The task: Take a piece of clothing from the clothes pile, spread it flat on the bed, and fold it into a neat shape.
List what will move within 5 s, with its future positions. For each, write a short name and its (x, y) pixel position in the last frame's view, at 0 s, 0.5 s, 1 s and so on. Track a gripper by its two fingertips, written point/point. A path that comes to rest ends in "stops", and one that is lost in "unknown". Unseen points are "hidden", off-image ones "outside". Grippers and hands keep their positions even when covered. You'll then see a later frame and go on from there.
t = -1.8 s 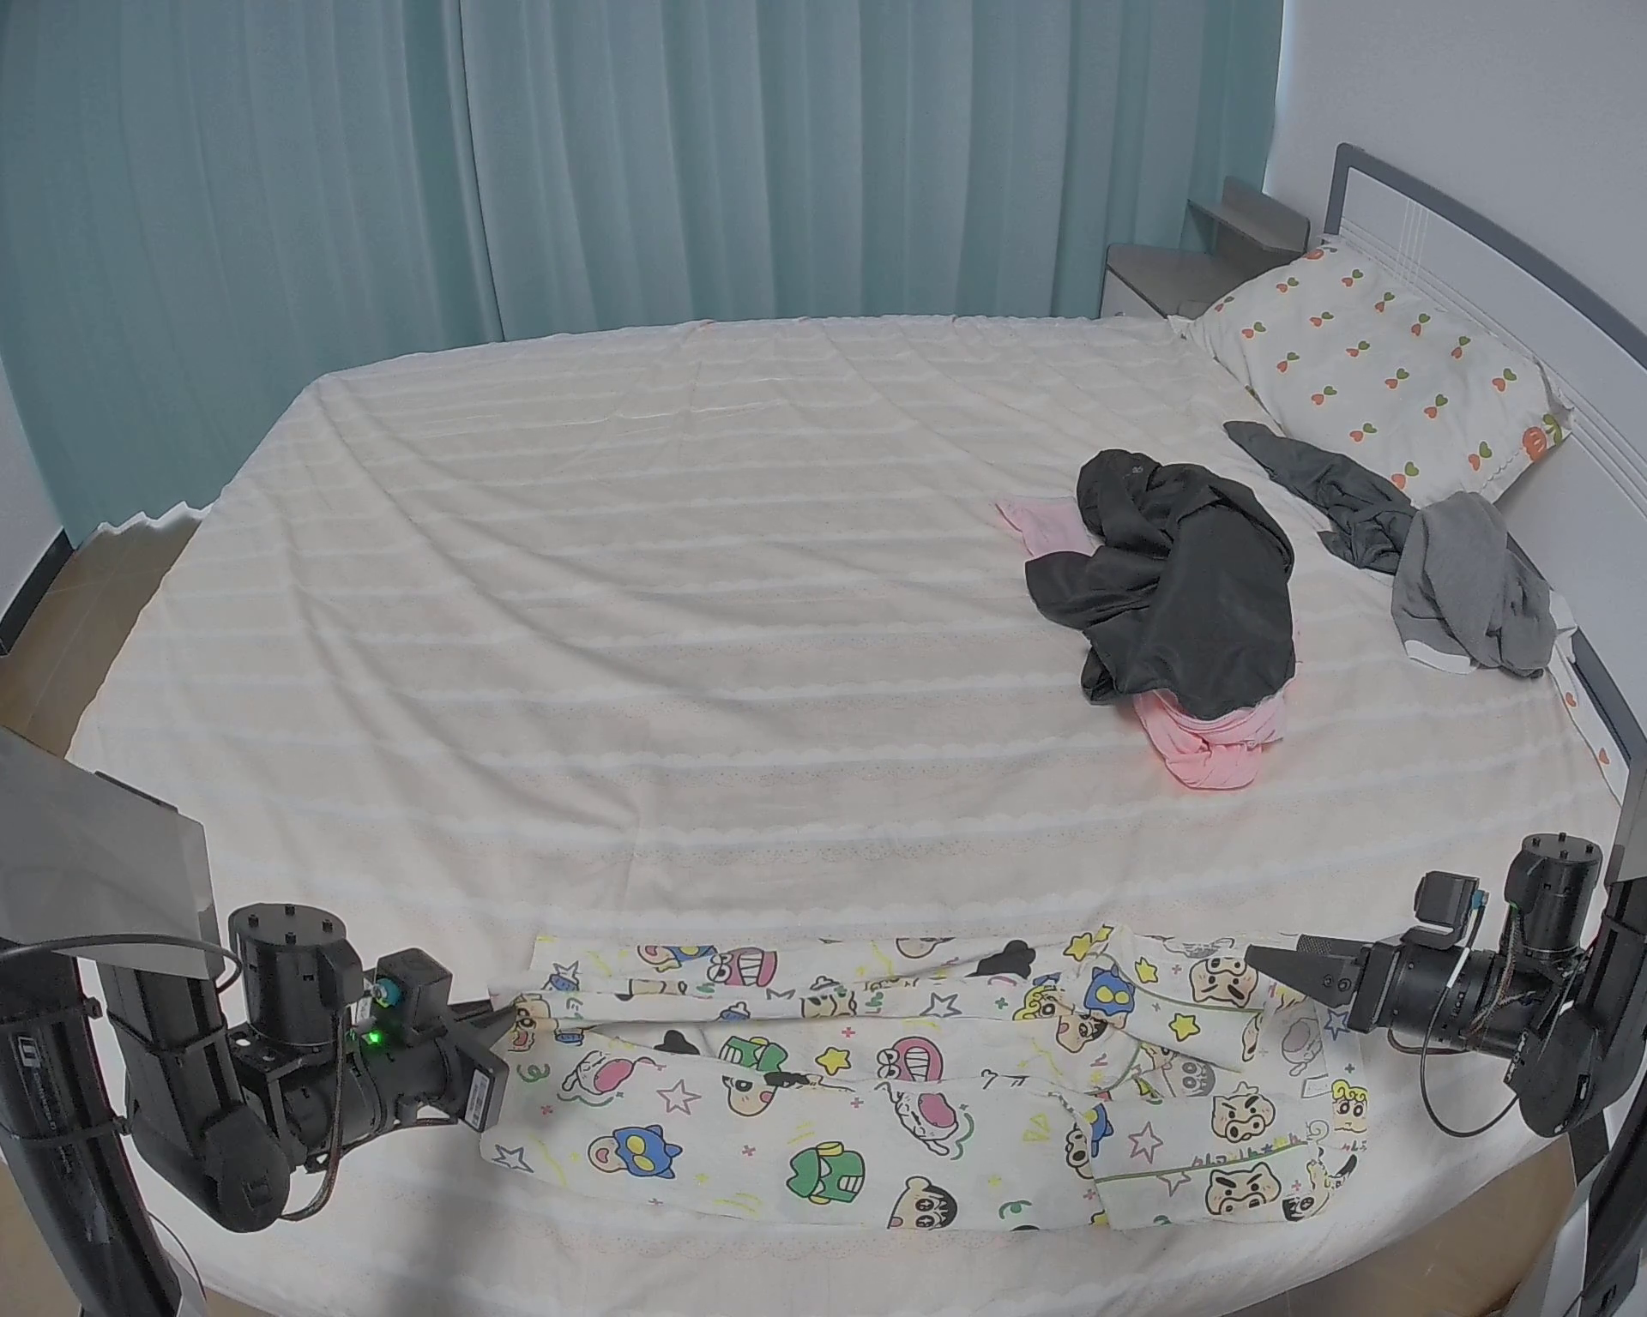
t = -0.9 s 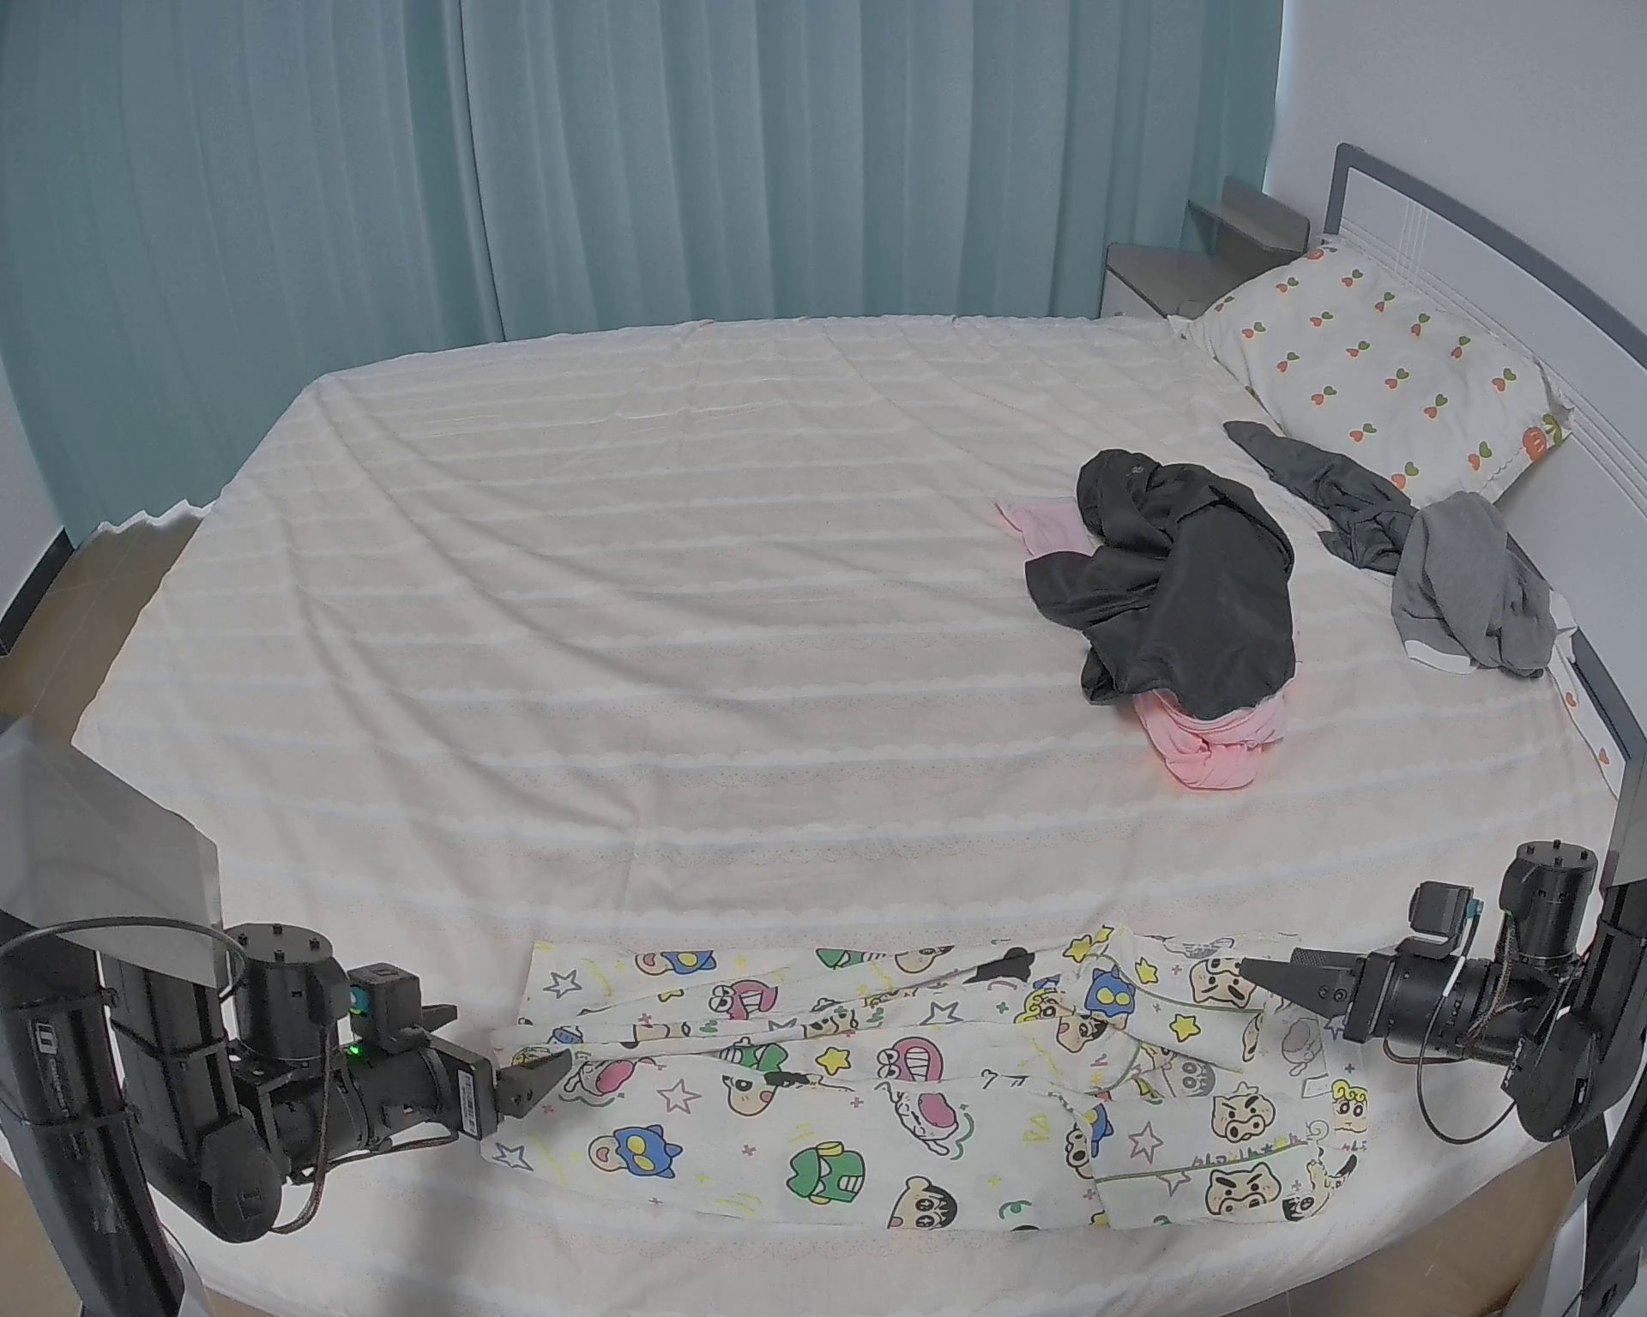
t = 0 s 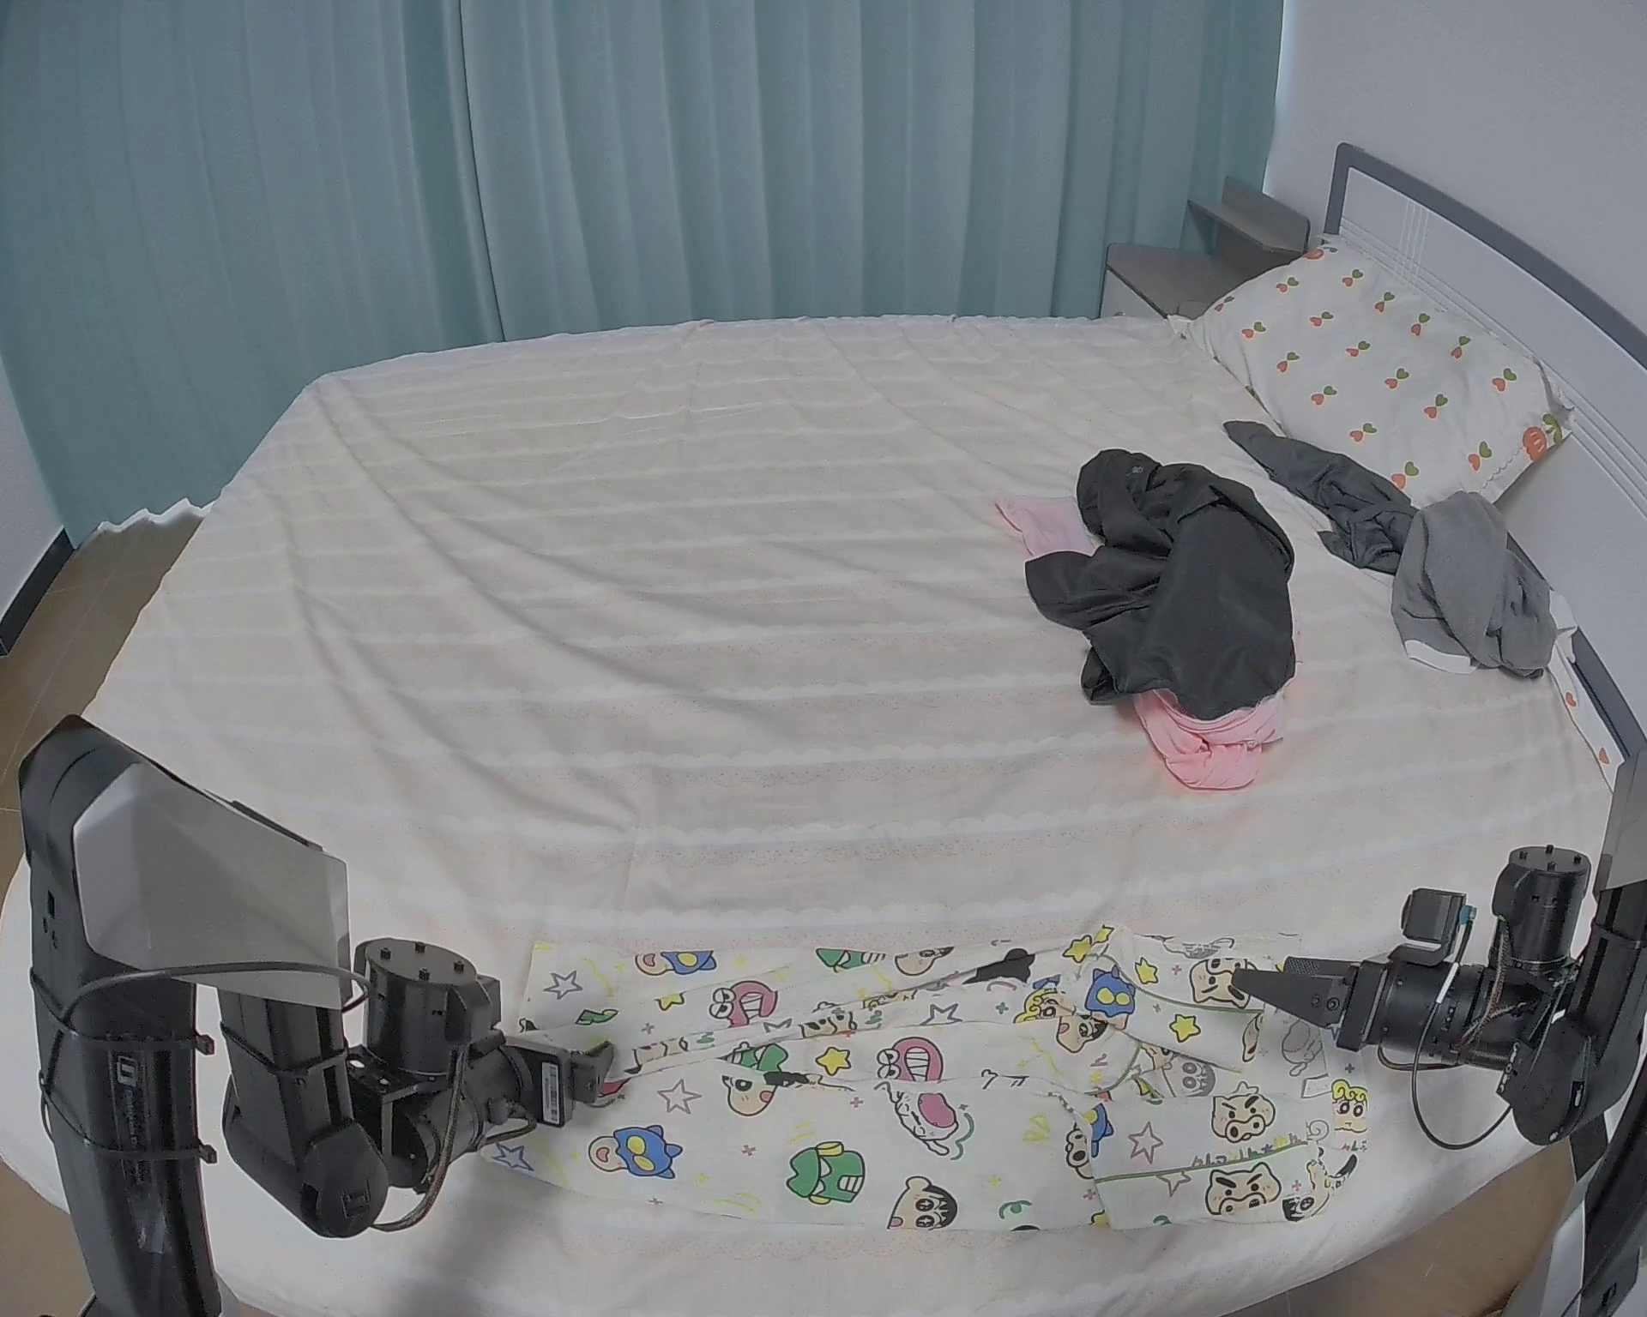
white cartoon-print garment: (932, 1083) (932, 1083) (932, 1083) (932, 1083) (932, 1083) (930, 1081) (890, 1080) (775, 1072) (628, 1058) (636, 1053) (713, 1054)
robot's left gripper: (479, 1028)/(598, 1056) (459, 1021)/(580, 1053) (503, 1042)/(613, 1045) (522, 1045)/(628, 1043) (520, 1055)/(624, 1049) (583, 1066)/(591, 1065) (500, 1021)/(507, 1019) (349, 971)/(354, 967) (190, 917)/(192, 912) (306, 891)/(312, 887) (626, 908)/(636, 908)

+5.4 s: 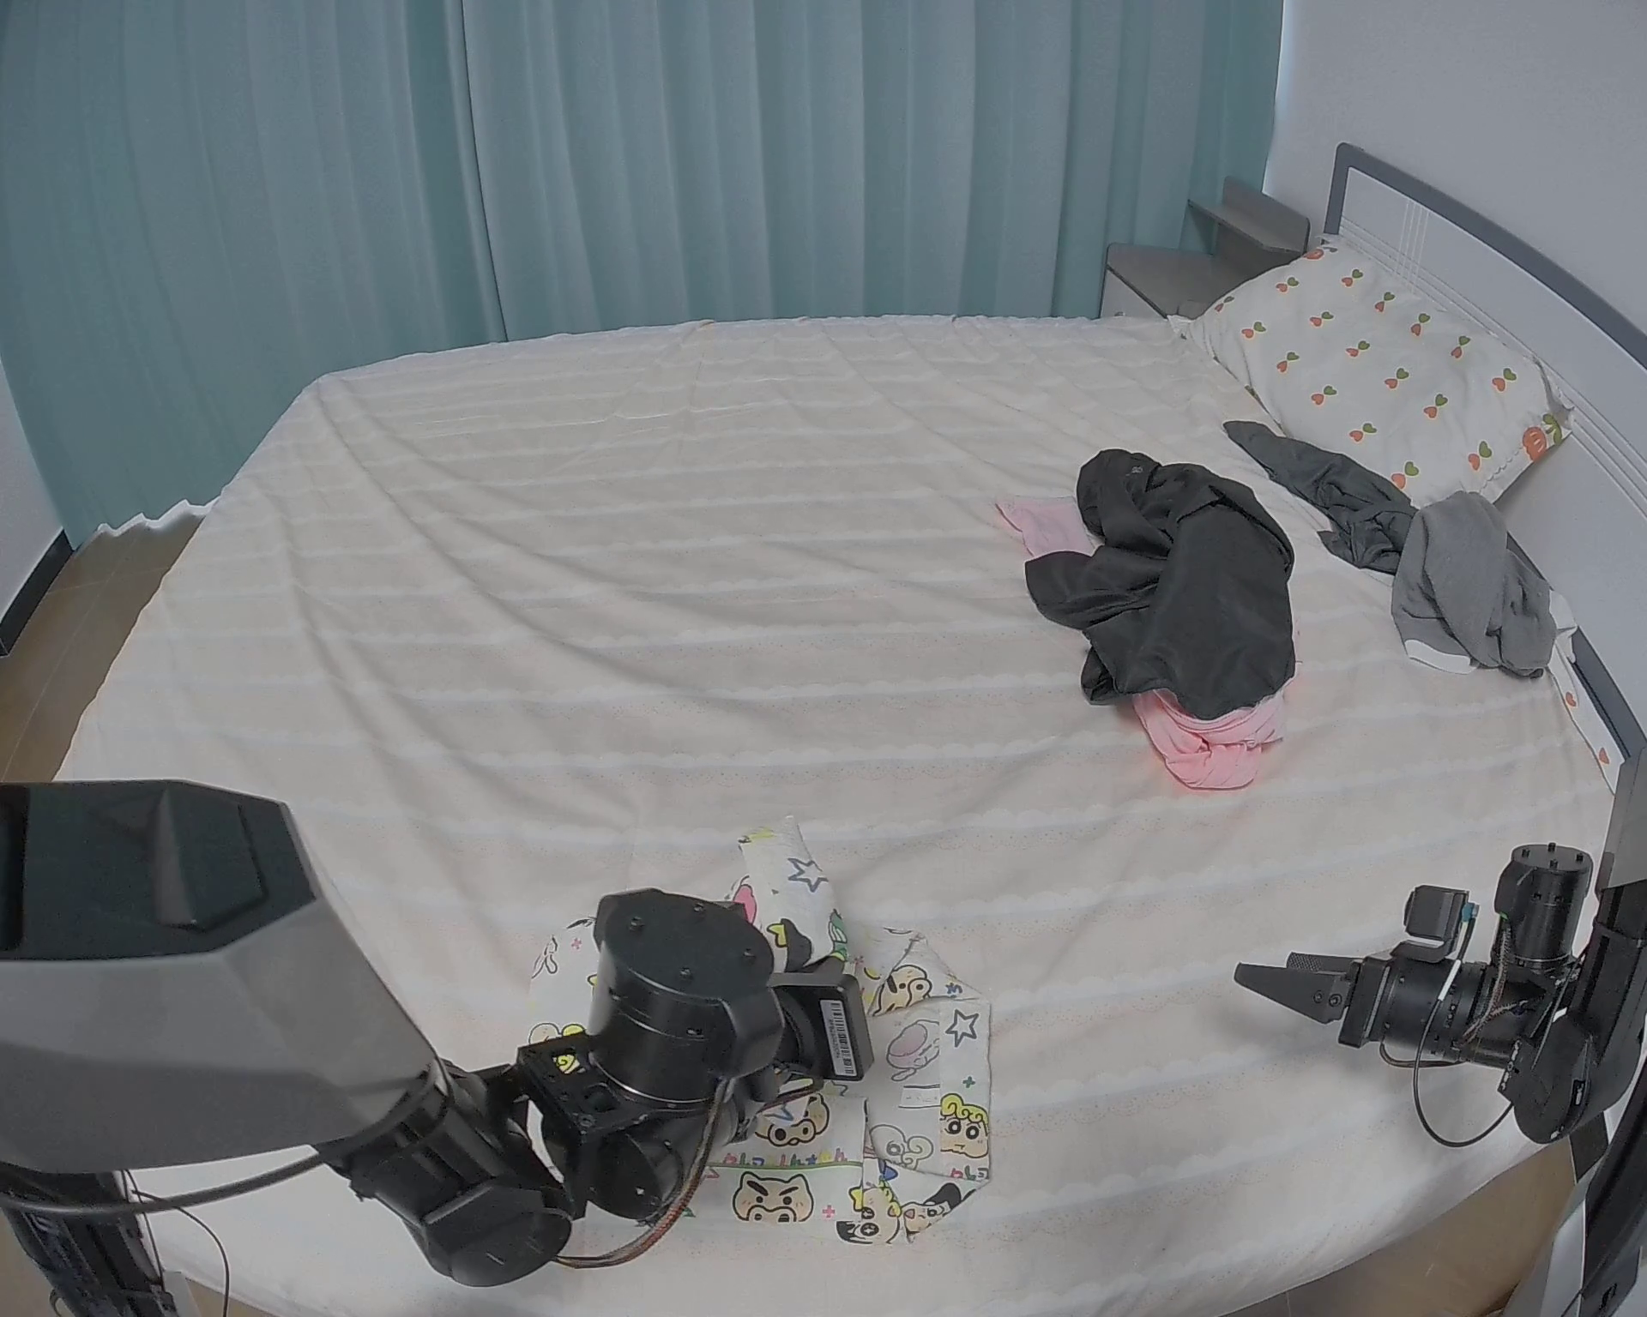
white cartoon-print garment: (767, 1050) (767, 1053) (767, 1057) (769, 1044) (786, 1023) (850, 1034) (865, 1039) (867, 1040) stops
robot's left gripper: (823, 957)/(834, 957) (763, 952)/(915, 944) (589, 983)/(728, 954) (501, 1012)/(624, 971) (485, 1025)/(601, 977) stops
robot's right gripper: (1240, 971)/(1290, 962) (1237, 975)/(1288, 966) (1220, 995)/(1271, 984) (1167, 1017)/(1218, 1004) (1017, 1018)/(1086, 999) (980, 1068)/(1057, 1045) (991, 1097)/(1070, 1074) (967, 1124)/(1036, 1100) (1023, 1116)/(1027, 1114) (1077, 1150)/(1080, 1149) (1104, 1151)/(1108, 1150)

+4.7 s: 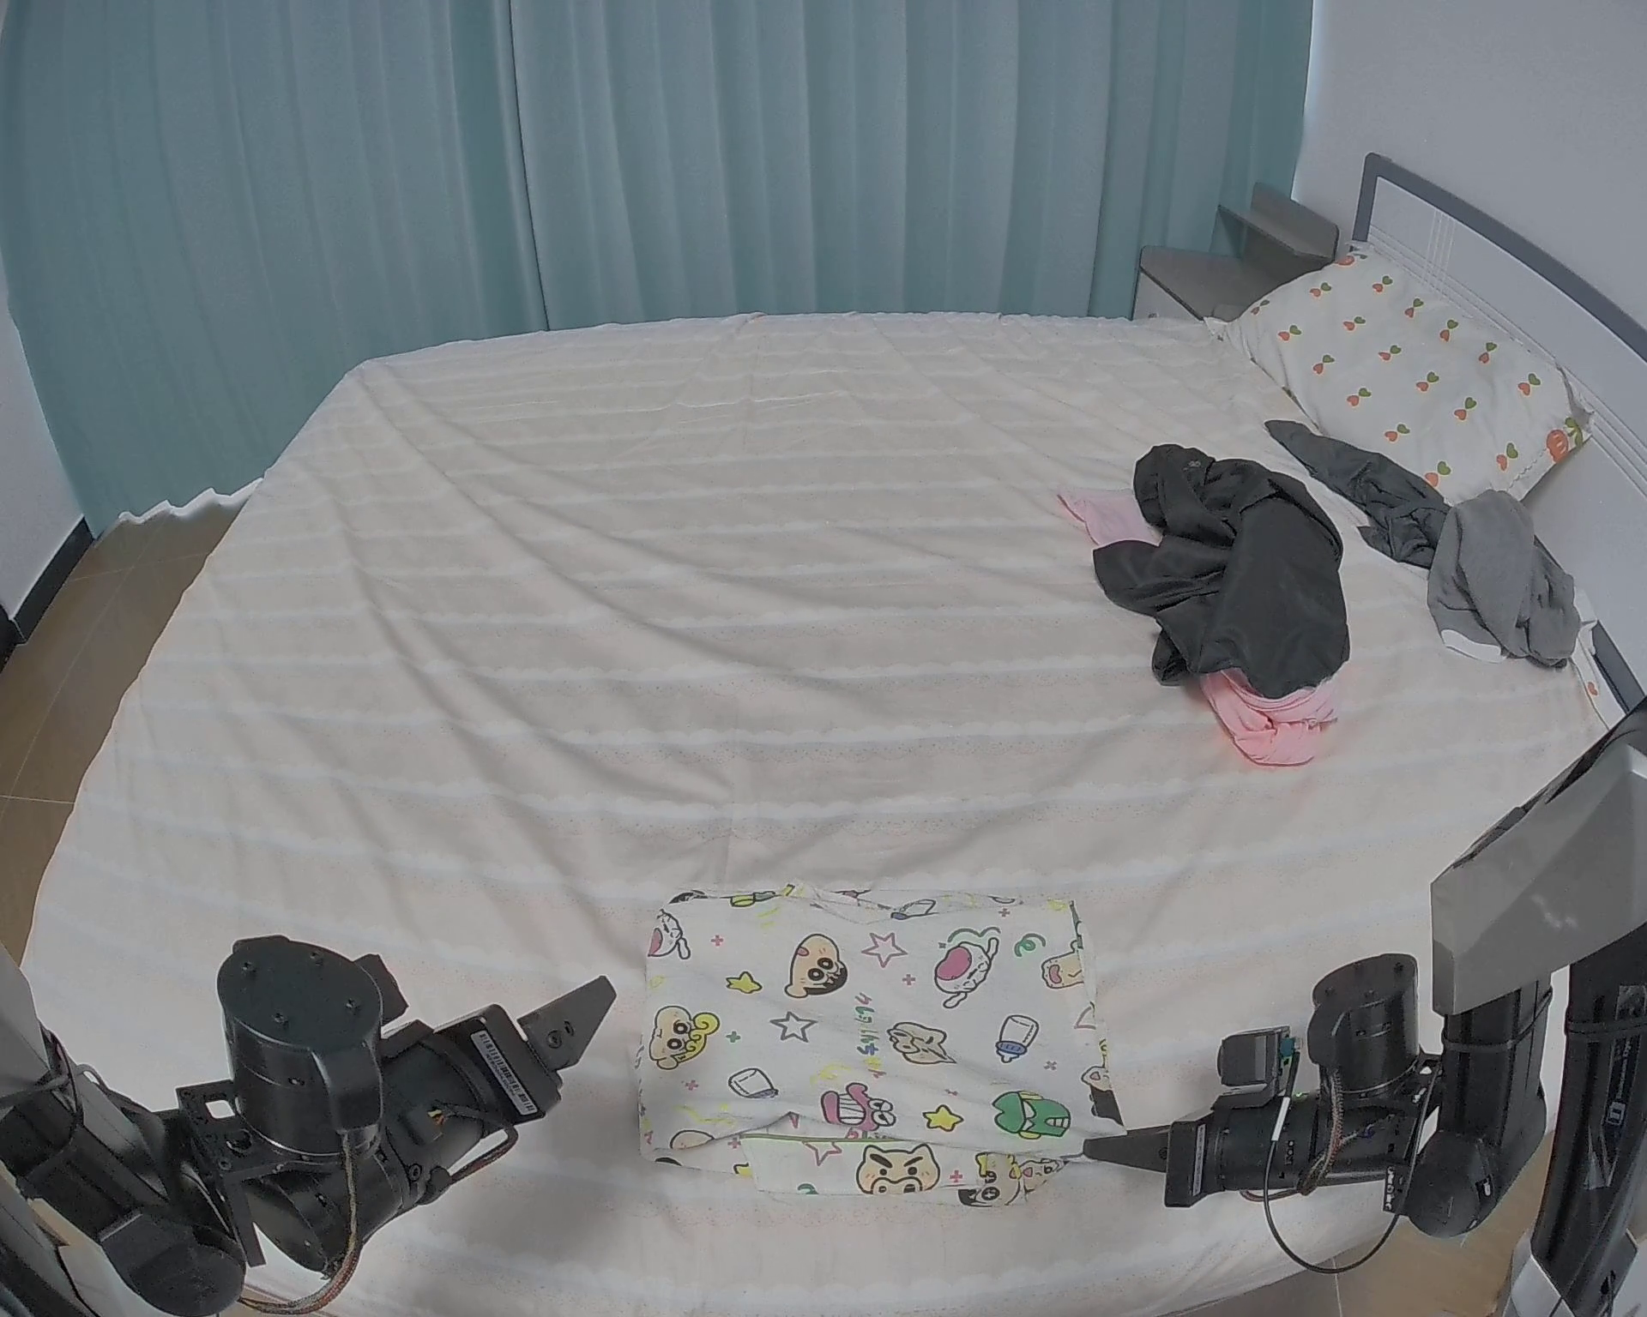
robot's left gripper: (483, 1035)/(601, 990) (483, 1037)/(601, 991) (484, 1037)/(602, 992) (487, 1039)/(605, 994) (489, 1043)/(608, 1000) (490, 1046)/(609, 1003) (492, 1048)/(610, 1003) (492, 1048)/(610, 1002) (516, 1054)/(635, 1013) (558, 1028)/(671, 1005) (651, 1011)/(752, 977)
robot's right gripper: (1092, 1145)/(1096, 1144) (1107, 1153)/(1111, 1151) (1082, 1150)/(1156, 1122) (1069, 994)/(1142, 985) (1000, 929)/(1075, 931) (998, 949)/(1063, 951) (1041, 925)/(1044, 925) (1076, 890)/(1079, 891) (1063, 923)/(1135, 941) (1066, 1026)/(1142, 1031) (1013, 1042)/(1091, 1047)

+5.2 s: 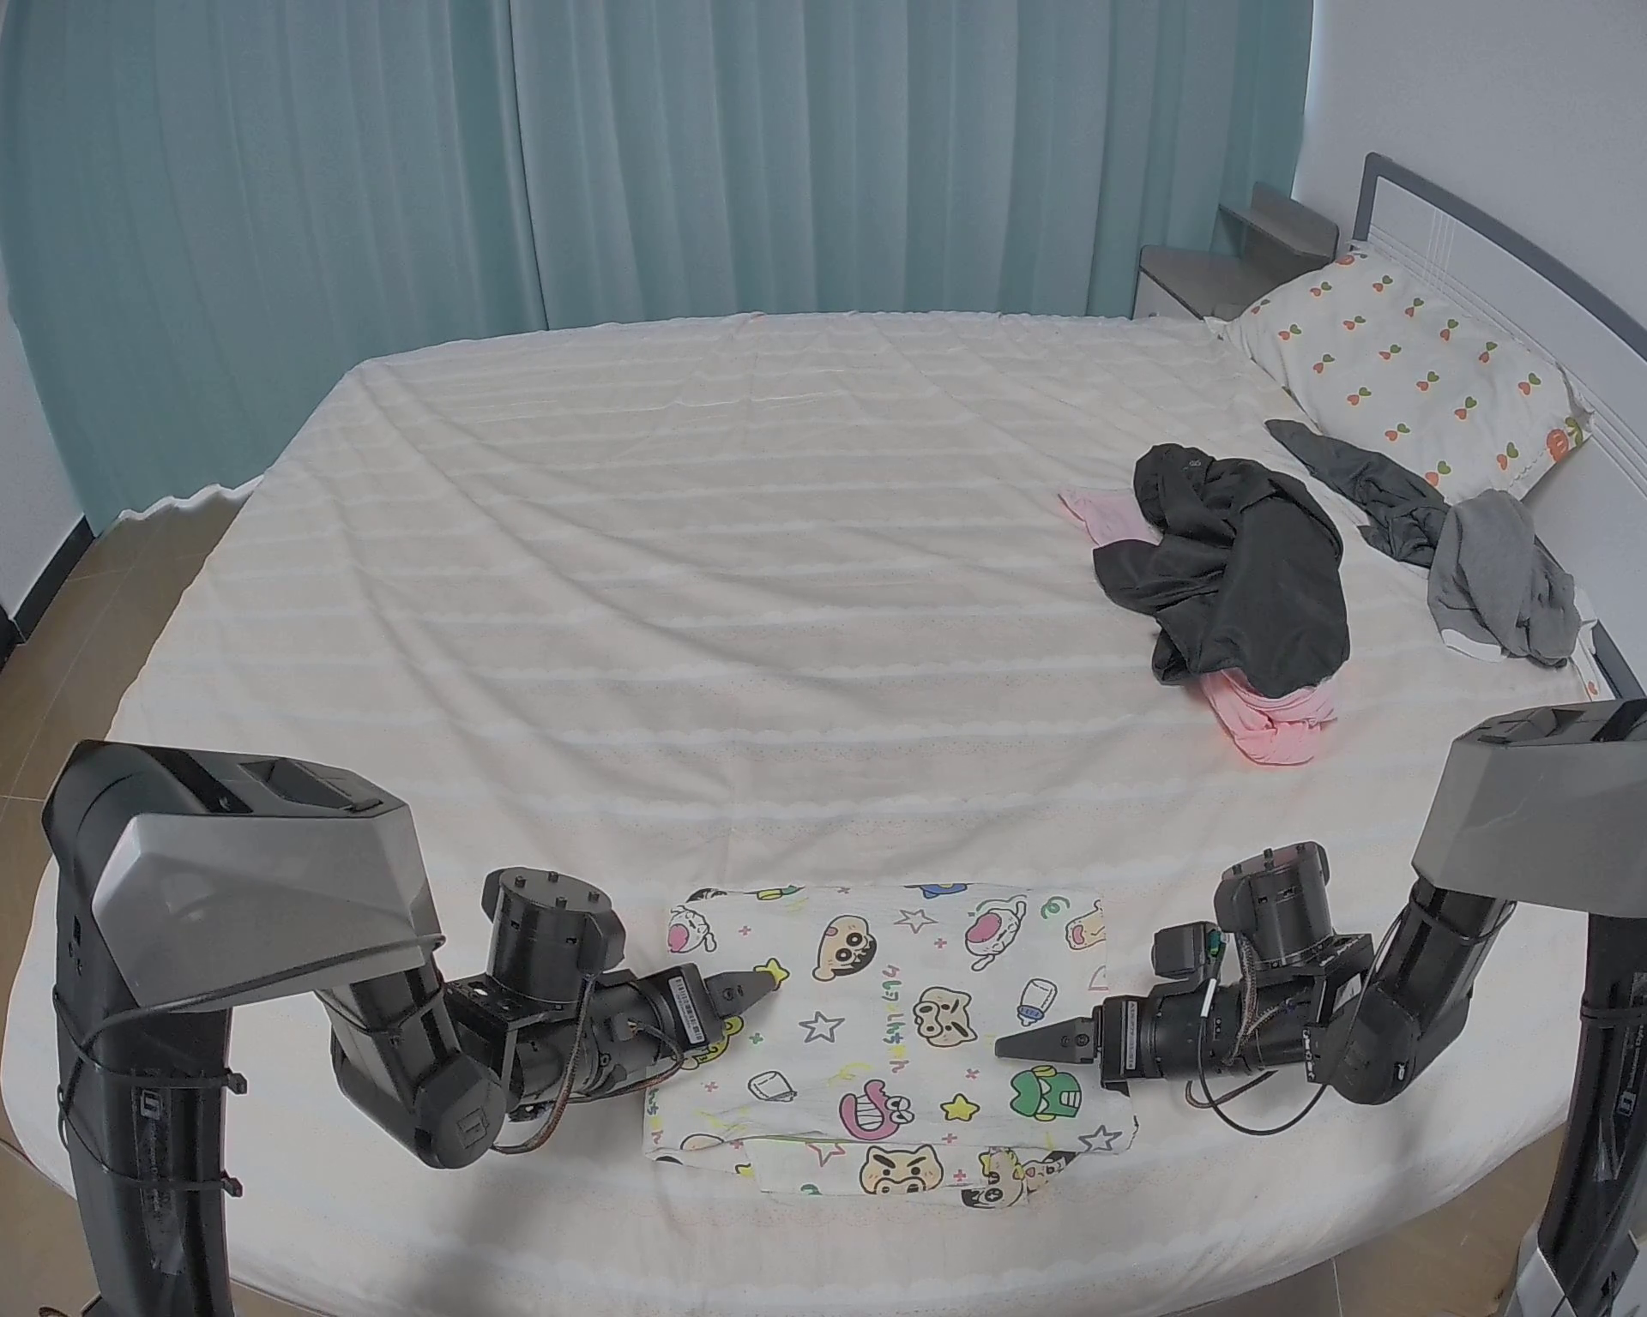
robot's left gripper: (666, 1014)/(768, 982) (747, 1018)/(758, 1014) (733, 989)/(744, 985) (739, 974)/(750, 969) (754, 974)/(765, 969) (780, 965)/(791, 960) (805, 965)/(817, 961) (769, 990)/(781, 985) (747, 1017)/(760, 1013) (668, 1089)/(789, 1056) (693, 1131)/(776, 1106)
robot's right gripper: (999, 1046)/(1078, 1049) (1010, 1048)/(1014, 1048) (1011, 1029)/(1016, 1030) (1015, 1031)/(1020, 1032) (1015, 1027)/(1020, 1027) (1028, 1013)/(1033, 1013) (1034, 1007)/(1039, 1008) (1024, 1029)/(1029, 1029) (1023, 1052)/(1028, 1053) (984, 1071)/(1072, 1079) (994, 1092)/(1083, 1098)

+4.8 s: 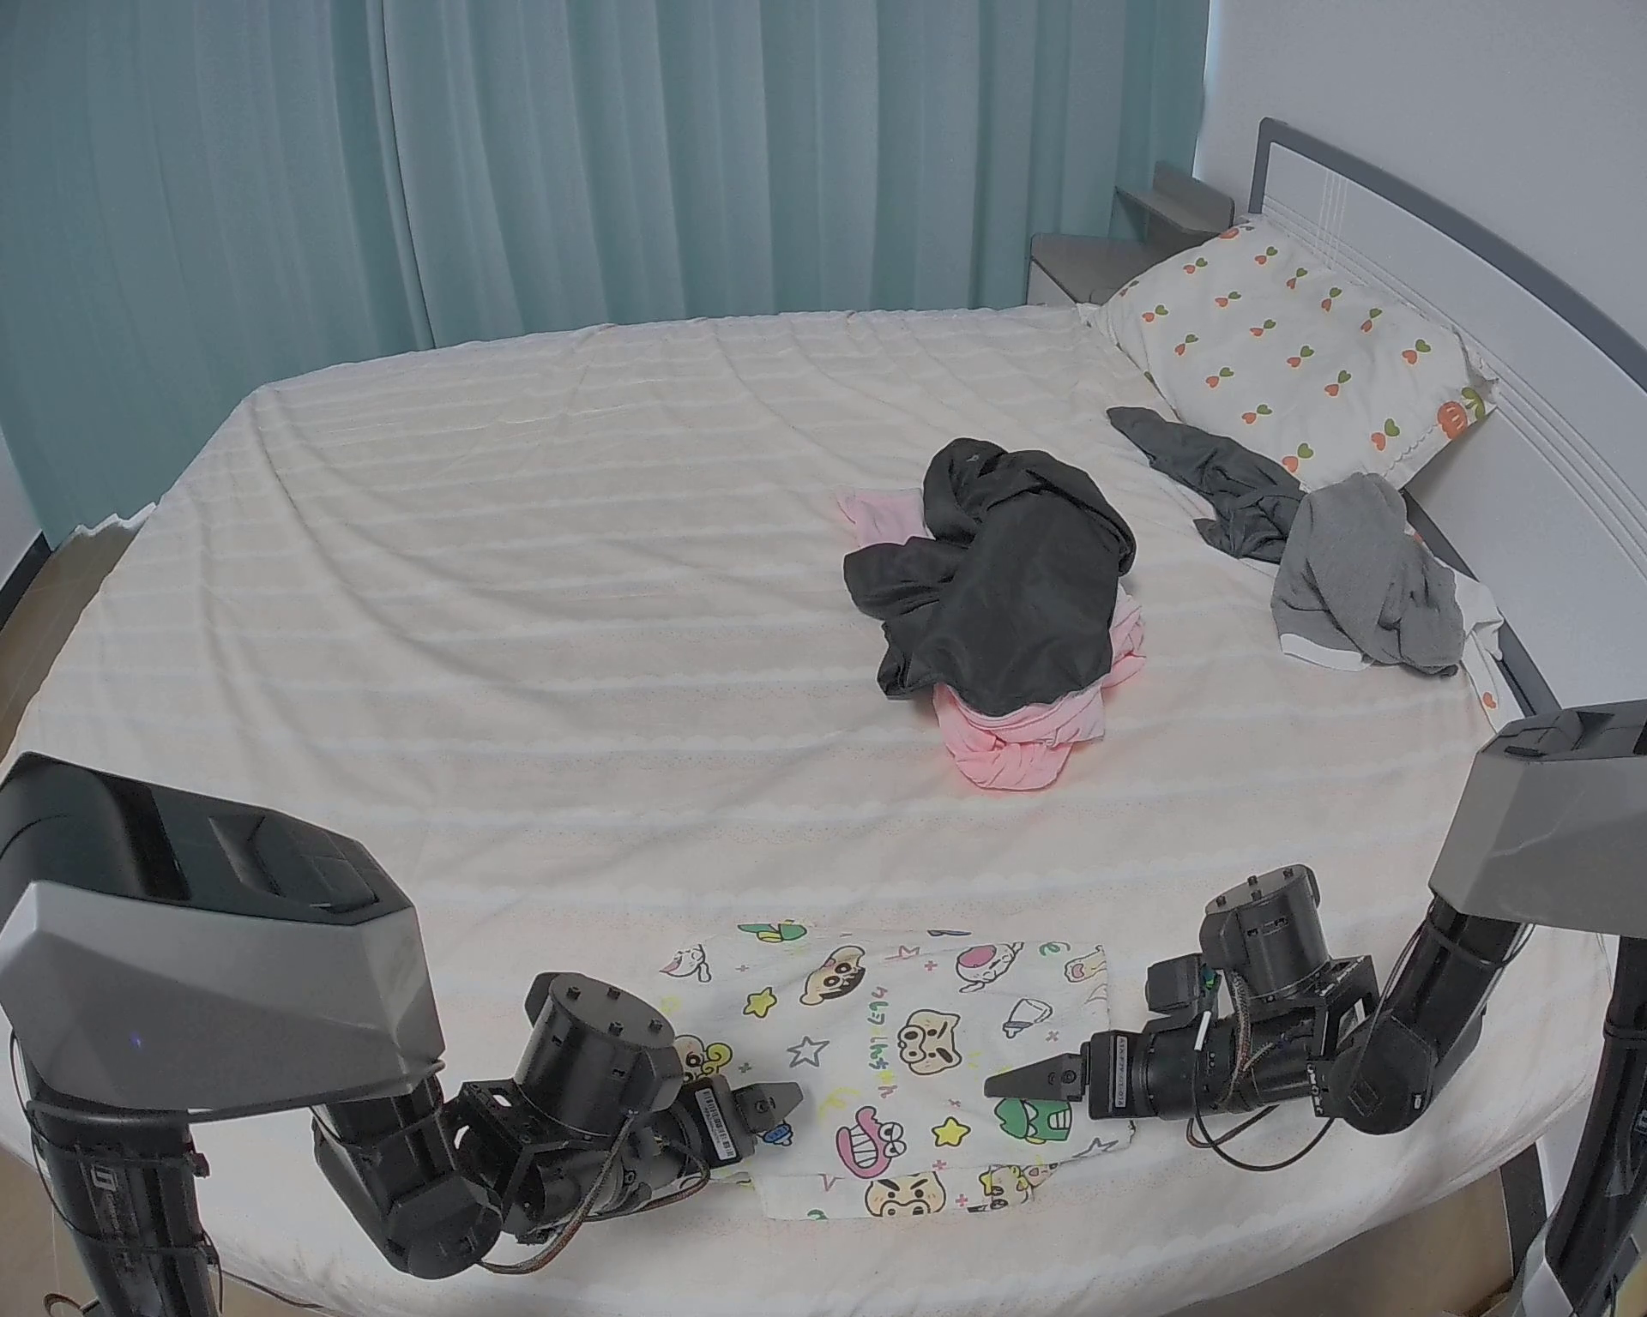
robot's left gripper: (673, 1129)/(791, 1094) (718, 1147)/(724, 1145) (735, 1164)/(750, 1158) (645, 1158)/(747, 1104) (588, 1041)/(666, 963) (642, 997)/(710, 911) (683, 988)/(687, 984) (686, 922)/(690, 918) (619, 960)/(708, 893) (497, 882)/(586, 804) (262, 802)/(361, 724)
robot's right gripper: (990, 1087)/(1079, 1093) (1001, 1092)/(1090, 1099) (1011, 1089)/(1099, 1096) (1042, 1083)/(1128, 1091) (1093, 1055)/(1169, 1066) (1102, 1052)/(1176, 1061) (1108, 1045)/(1181, 1056) (1110, 1039)/(1182, 1049) (1114, 1027)/(1186, 1035) (1194, 918)/(1263, 924) (1382, 914)/(1441, 877)

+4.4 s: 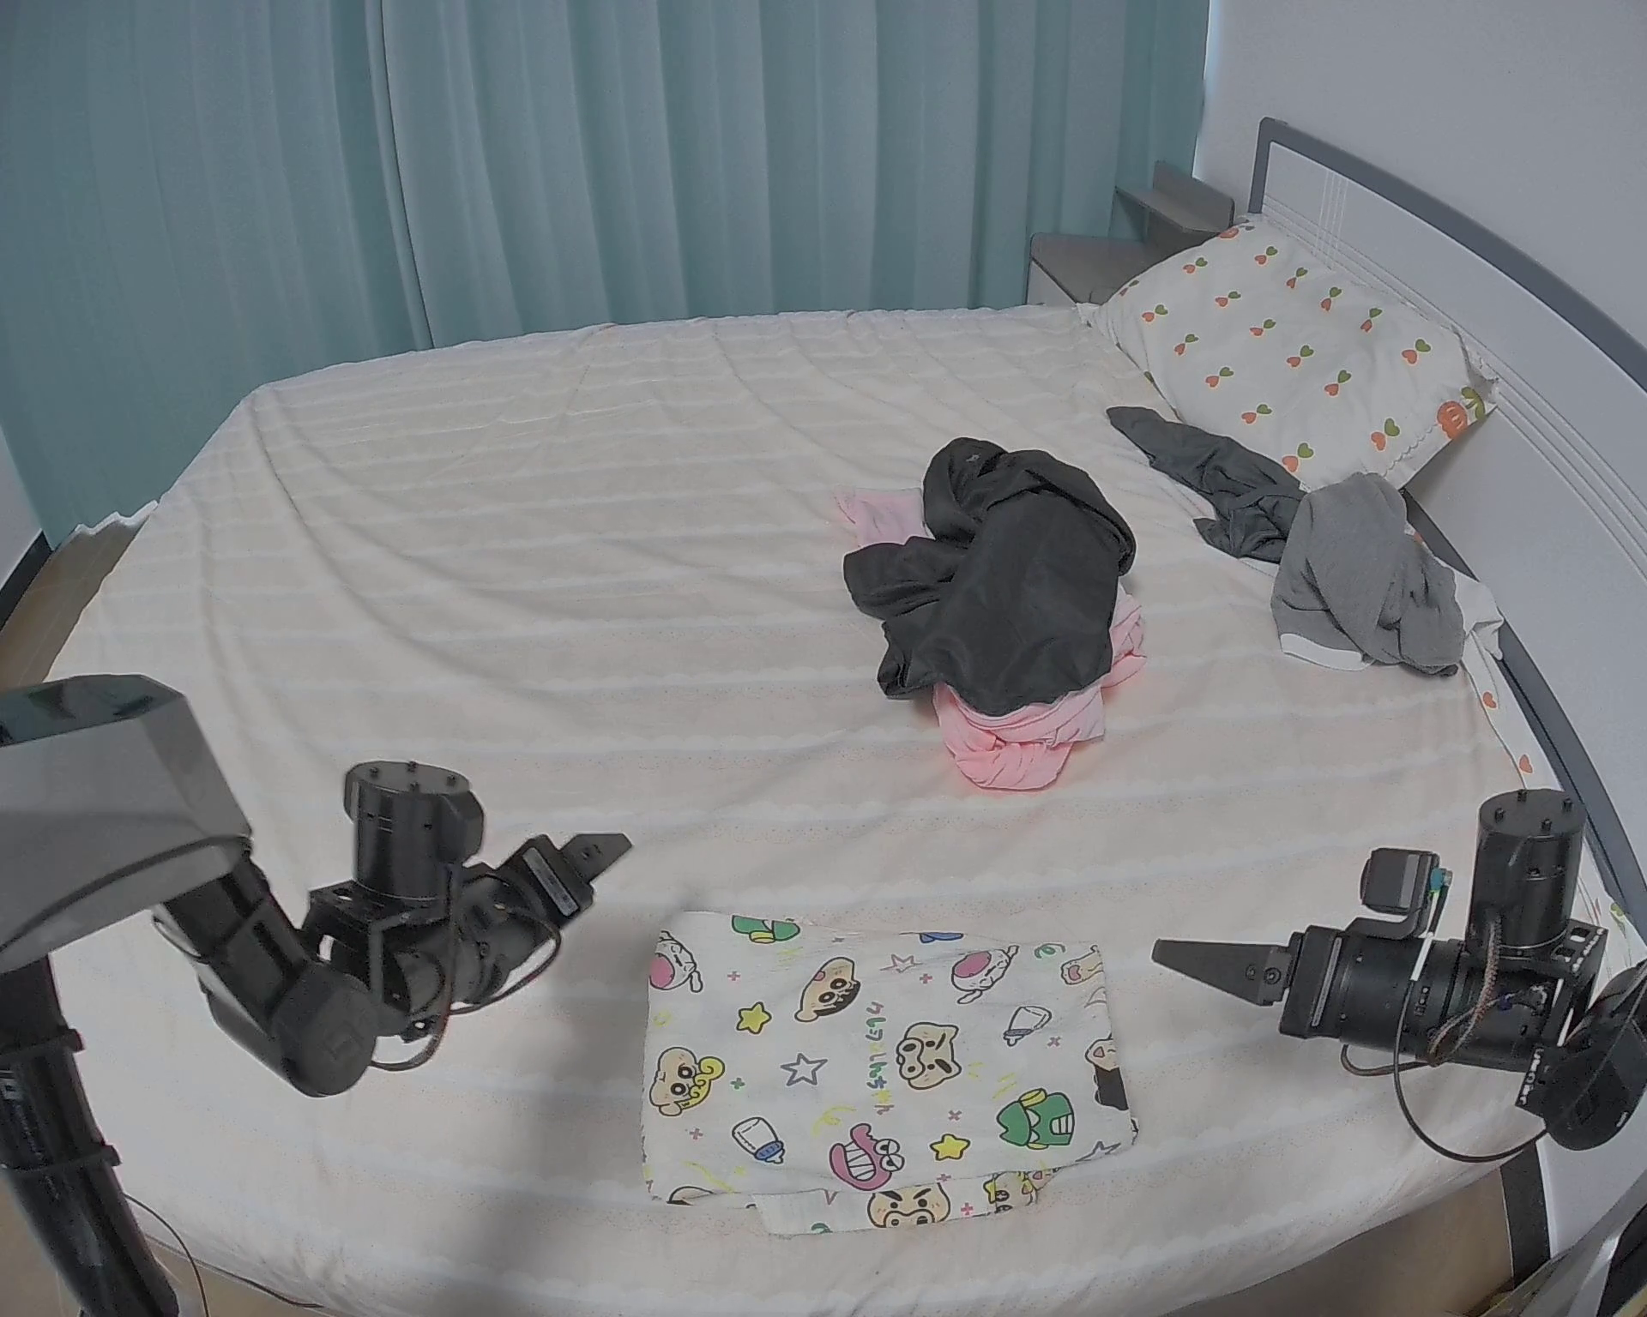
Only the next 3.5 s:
robot's left gripper: (523, 912)/(609, 836) (325, 806)/(427, 728) outside/(53, 789) outside (23, 1075)/(127, 1108) (91, 1105)/(210, 1174) stops
robot's right gripper: (1167, 940)/(1238, 950) (1339, 900)/(1400, 874) (1528, 1015)/(1590, 927) (1548, 1087)/(1643, 1021) (1571, 1082)/outside (1537, 1120)/(1631, 1048) stops

